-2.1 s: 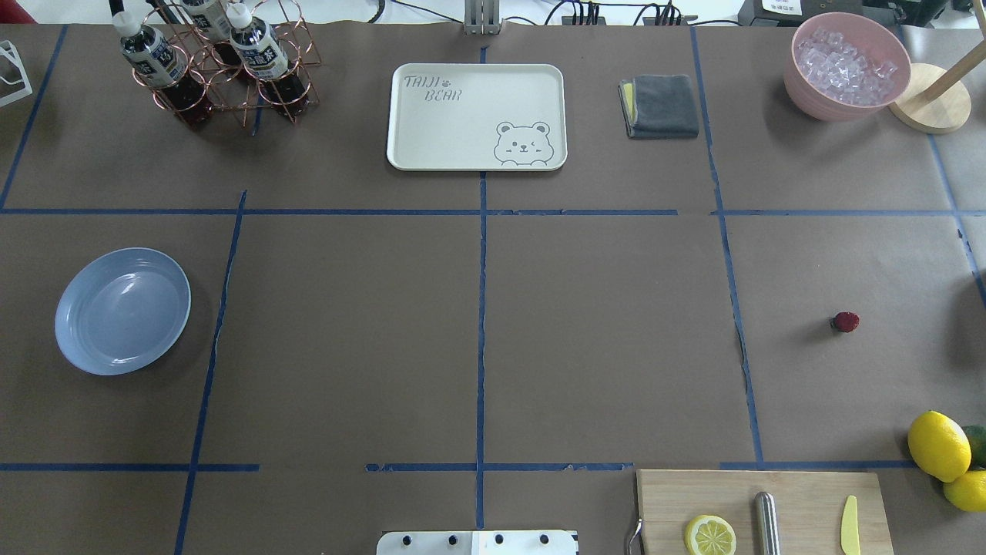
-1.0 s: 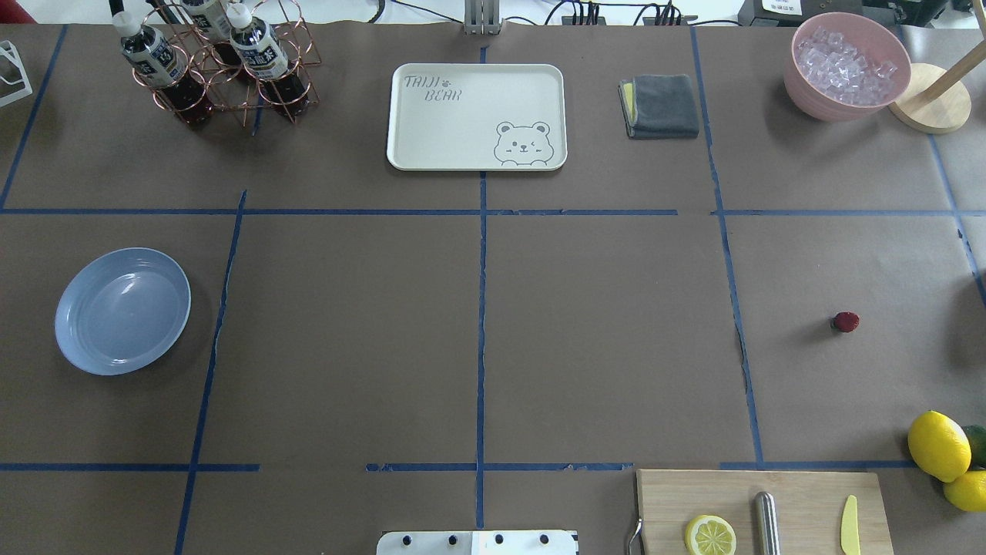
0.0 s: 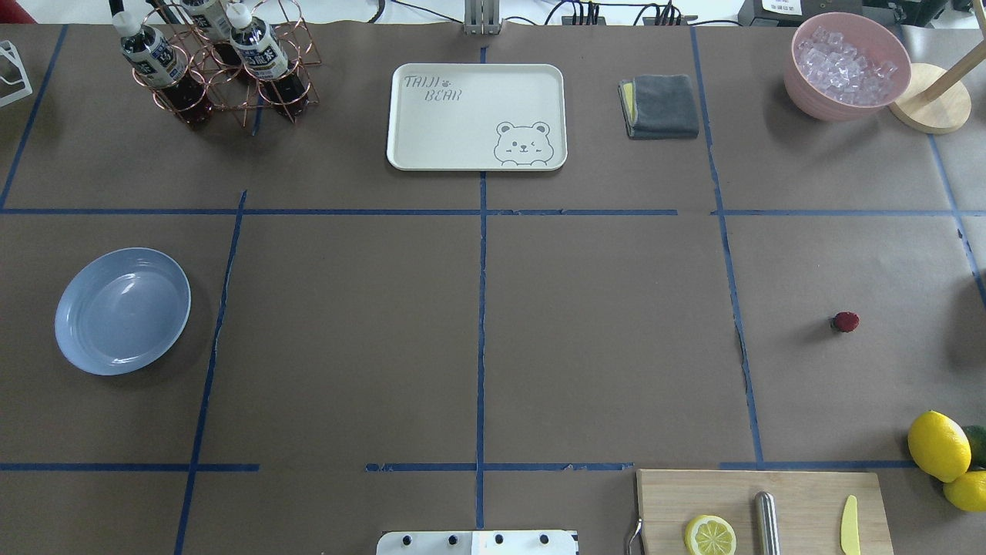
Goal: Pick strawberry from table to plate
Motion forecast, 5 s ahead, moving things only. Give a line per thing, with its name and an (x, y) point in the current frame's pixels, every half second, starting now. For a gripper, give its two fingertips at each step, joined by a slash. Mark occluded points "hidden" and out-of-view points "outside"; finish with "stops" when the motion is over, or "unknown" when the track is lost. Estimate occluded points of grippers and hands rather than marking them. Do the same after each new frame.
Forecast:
blue plate: (123, 310) (123, 310) (123, 310) (127, 309) (140, 304) (206, 270) (282, 271) (434, 300) (481, 314) stops
robot's left gripper: outside outside/(28, 243) (61, 279)/(89, 283) (63, 292)/(84, 295) (84, 291)/(85, 291) (146, 253)/(148, 254) (280, 231)/(282, 232) (406, 280)/(408, 280) (421, 295)/(423, 295) (390, 275)/(427, 284) (191, 157)/(242, 187)
robot's right gripper: (984, 234)/outside (984, 233)/outside (984, 233)/outside (984, 233)/outside (984, 233)/outside (984, 233)/outside (984, 234)/outside (984, 236)/outside (984, 236)/outside (984, 234)/outside (971, 208)/outside

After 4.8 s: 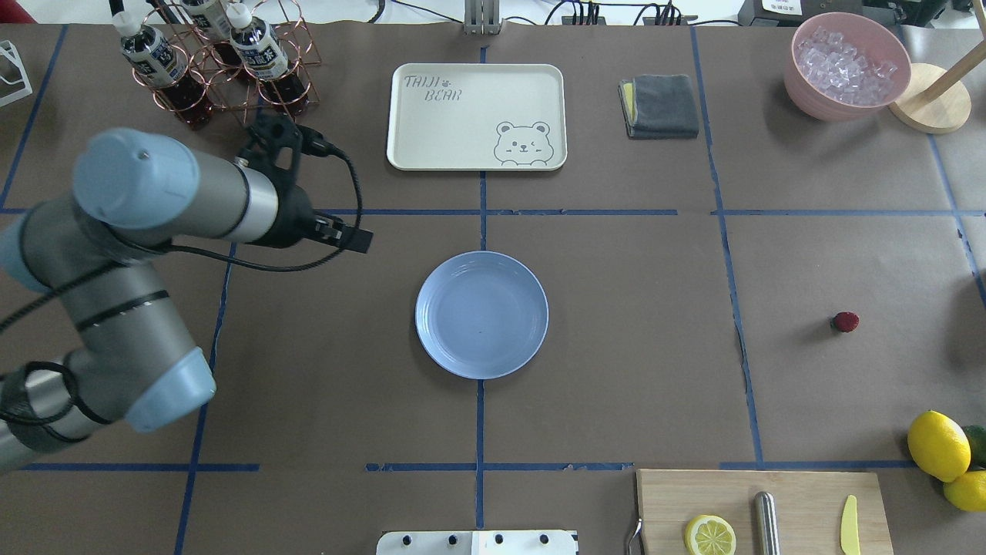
robot's left gripper: (311, 217)/(363, 238) (16, 116)/(68, 145) outside outside stops
robot's right gripper: (980, 224)/outside (947, 193)/outside (886, 208)/(933, 195) (841, 259)/(892, 246) (823, 309)/(873, 295) (818, 324)/(863, 310) (824, 330)/(847, 322) (791, 320)/(807, 315) (640, 267)/(659, 265) (510, 289)/(531, 288) (469, 321)/(489, 320)

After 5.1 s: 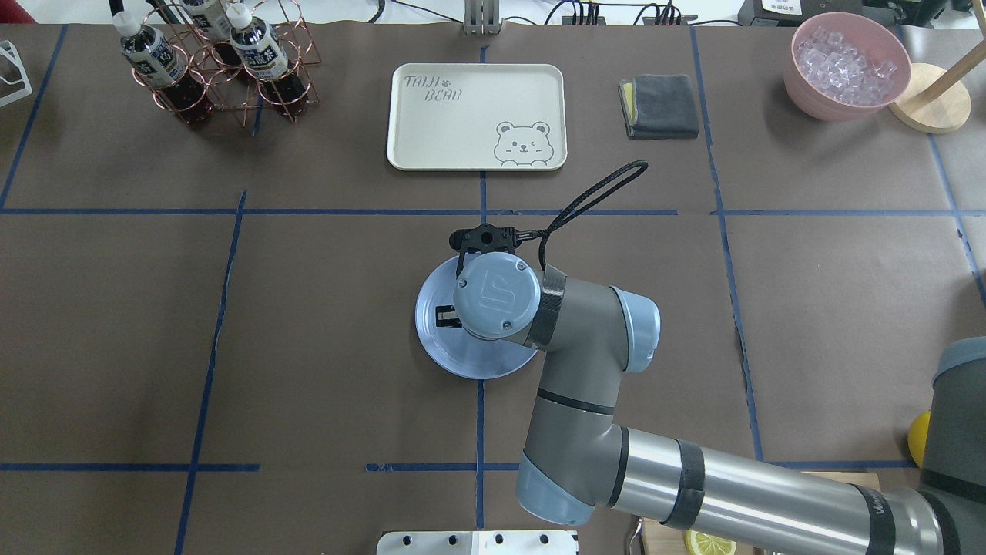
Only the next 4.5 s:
robot's right gripper: (469, 322)/(489, 321) (470, 323)/(490, 322) (457, 320)/(498, 318) (458, 275)/(517, 270) (598, 206)/(653, 194) (840, 181)/(890, 157) outside outside outside outside

